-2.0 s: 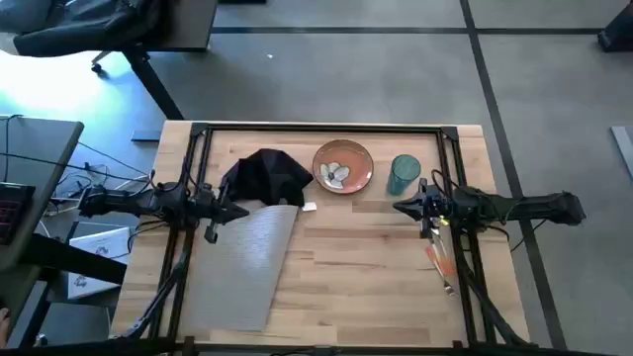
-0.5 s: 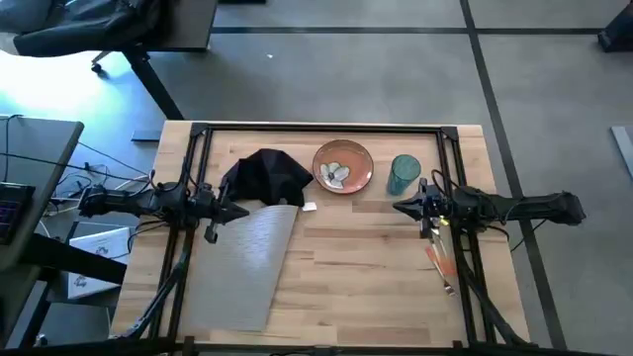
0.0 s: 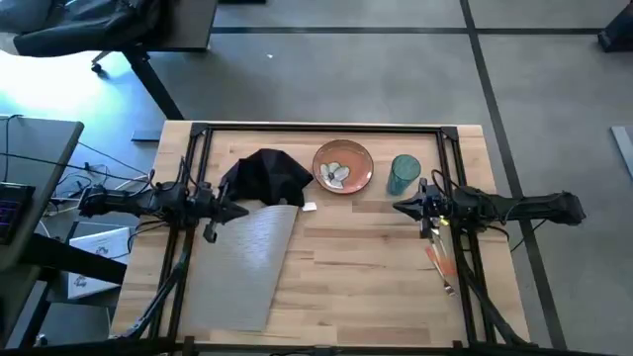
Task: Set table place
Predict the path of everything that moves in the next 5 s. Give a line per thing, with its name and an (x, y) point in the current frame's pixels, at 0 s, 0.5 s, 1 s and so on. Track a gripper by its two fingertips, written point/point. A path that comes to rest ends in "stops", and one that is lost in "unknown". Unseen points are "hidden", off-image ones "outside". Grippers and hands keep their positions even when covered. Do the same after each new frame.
gray placemat: (238, 265) (238, 265) (238, 265) (239, 265) (239, 264) (240, 265) (247, 267) (255, 271) (286, 273) stops
left gripper: (247, 214)/(247, 212) (252, 193)/(252, 190) (263, 216)/(259, 209) (263, 207)/(256, 192) (265, 216)/(259, 198) (267, 225)/(262, 205) (276, 227)/(272, 213) (283, 229)/(281, 224) (302, 231)/(301, 227) stops
right gripper: (393, 207)/(393, 205) (393, 207)/(393, 205) (393, 207)/(393, 205) (393, 207)/(393, 205) (393, 207)/(393, 205) (393, 207)/(393, 205) (393, 207)/(393, 205) (393, 206)/(393, 204) (396, 205)/(396, 200) (366, 223)/(365, 209) (345, 231)/(344, 217)

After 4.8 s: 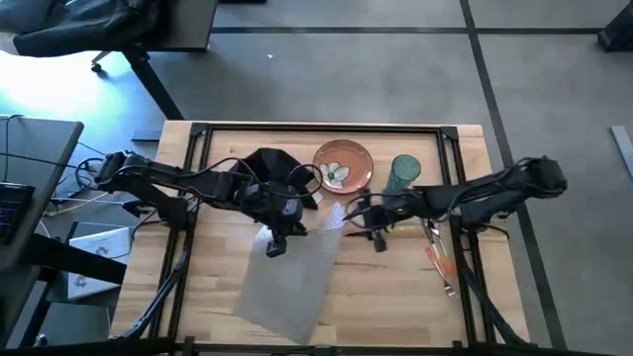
gray placemat: (293, 274) (285, 263) (296, 236) (296, 244) (285, 288) (294, 296) (296, 289) (301, 268) (307, 272) (313, 276) (319, 278)
left gripper: (307, 234)/(306, 231) (300, 223)/(299, 220) (285, 198)/(282, 196) (275, 205)/(272, 203) (284, 259)/(281, 257) (299, 293)/(296, 291) (301, 298)/(298, 296) (298, 295)/(295, 293) (291, 291)/(288, 289) (283, 286)/(280, 284) (277, 279)/(274, 277)
right gripper: (345, 235)/(343, 219) (345, 224)/(344, 215) (362, 211)/(363, 207) (379, 221)/(381, 218) (374, 258)/(375, 255) (348, 273)/(348, 270) (339, 267)/(340, 263) (349, 262)/(351, 259) (357, 272)/(359, 269) (365, 281)/(367, 278) (371, 284)/(372, 281)

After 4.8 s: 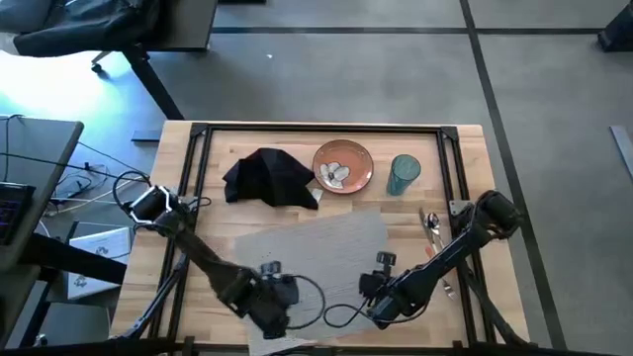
gray placemat: (316, 279) (322, 277) (327, 276) stops
left gripper: (279, 284)/(276, 282) (275, 271)/(272, 269) (271, 259)/(268, 257) (271, 263)/(266, 260) (268, 270)/(258, 264) (268, 255)/(256, 245) (269, 226)/(257, 213) (269, 207)/(257, 192) (271, 206)/(260, 188) (276, 215)/(270, 196) (277, 206)/(271, 194)
right gripper: (370, 287)/(372, 284) (371, 280)/(373, 277) (373, 274)/(375, 271) (377, 271)/(382, 265) (377, 271)/(385, 261) (371, 262)/(381, 250) (364, 247)/(374, 233) (359, 238)/(370, 224) (355, 240)/(364, 226) (337, 241)/(340, 223) (338, 239)/(342, 222)

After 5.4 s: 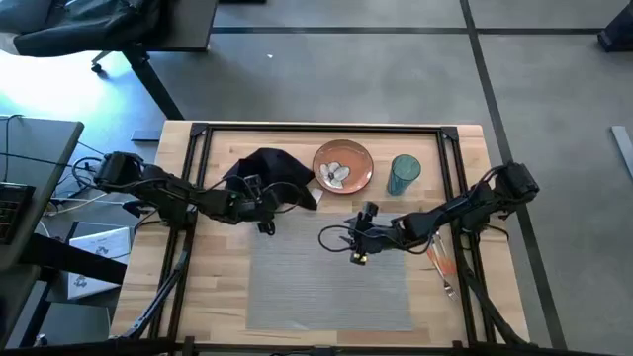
black cloth napkin: (270, 179) (272, 180) (286, 190) (296, 200) (298, 202) (302, 203) (308, 207) (309, 213) (311, 218) (313, 220) (312, 212)
left gripper: (278, 200)/(271, 193) (277, 198)/(273, 194) (288, 200)/(286, 197) (301, 206)/(299, 202) (300, 206)/(299, 203) (298, 209)/(296, 205) (289, 208)/(288, 204) (288, 204)/(286, 200) (286, 201)/(284, 198) (283, 205)/(281, 202) (264, 199)/(263, 196)
right gripper: (339, 237)/(344, 221) (339, 237)/(344, 221) (332, 235)/(338, 218) (313, 231)/(323, 213) (303, 227)/(315, 212) (323, 227)/(328, 220) (341, 232)/(344, 229) (344, 237)/(347, 234) (347, 240)/(350, 237) (352, 238)/(355, 235) (373, 218)/(376, 215)

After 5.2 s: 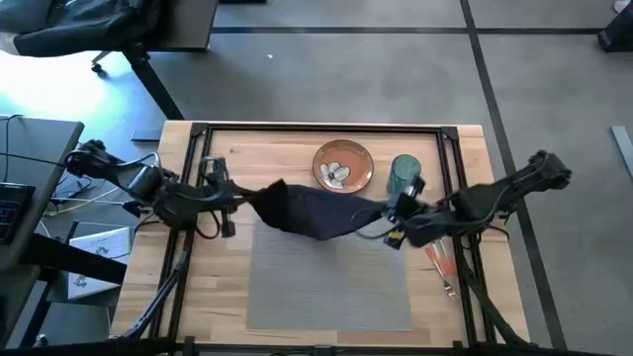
black cloth napkin: (312, 210) (315, 198) (315, 174) (319, 194) (322, 217) (319, 249) (319, 254) stops
left gripper: (256, 197)/(255, 194) (253, 177)/(252, 174) (243, 146)/(242, 142) (247, 192)/(246, 189) (250, 237)/(250, 234) (254, 281)/(253, 277) (252, 293)/(249, 286) (249, 306)/(245, 295) (253, 260)/(243, 248) (265, 212)/(258, 199) (275, 215)/(269, 206)
right gripper: (382, 210)/(384, 207) (393, 178)/(394, 174) (408, 144)/(409, 140) (400, 187)/(401, 183) (392, 231)/(393, 228) (384, 285)/(385, 281) (381, 292)/(383, 288) (378, 300)/(381, 295) (378, 281)/(381, 277) stops

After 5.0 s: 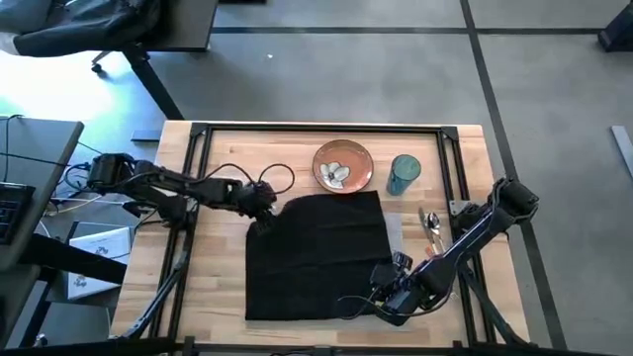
left gripper: (275, 215)/(269, 206) (280, 219)/(275, 212) (285, 224)/(282, 218) (267, 217)/(264, 212) (253, 212)/(250, 206) (254, 214)/(251, 208) (255, 216)/(251, 210) (257, 219)/(253, 211) (265, 220)/(260, 210) (272, 222)/(266, 210) (276, 222)/(270, 210)

